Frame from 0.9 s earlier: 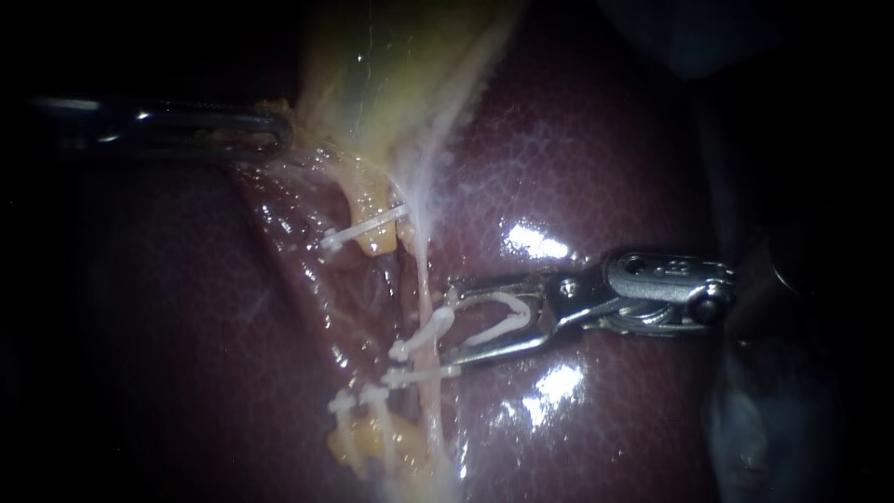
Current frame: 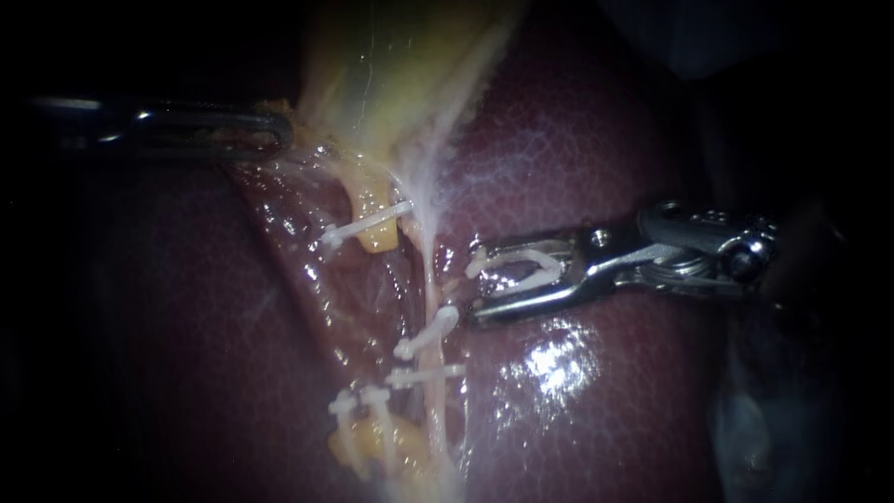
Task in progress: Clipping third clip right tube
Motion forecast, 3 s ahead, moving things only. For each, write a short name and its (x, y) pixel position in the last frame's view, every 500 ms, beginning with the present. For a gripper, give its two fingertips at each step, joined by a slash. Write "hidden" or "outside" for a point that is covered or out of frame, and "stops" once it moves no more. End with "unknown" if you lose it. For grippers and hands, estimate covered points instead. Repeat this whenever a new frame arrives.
white surgical clip: (515, 275) (483, 270) (453, 269) (434, 268) (423, 267) (427, 258) (425, 258)
right gripper: (462, 317)/(475, 250) (432, 307)/(443, 253) (401, 301)/(413, 249) (385, 297)/(391, 251) (378, 294)/(374, 256) (384, 283)/(375, 248) (378, 276)/(376, 255)

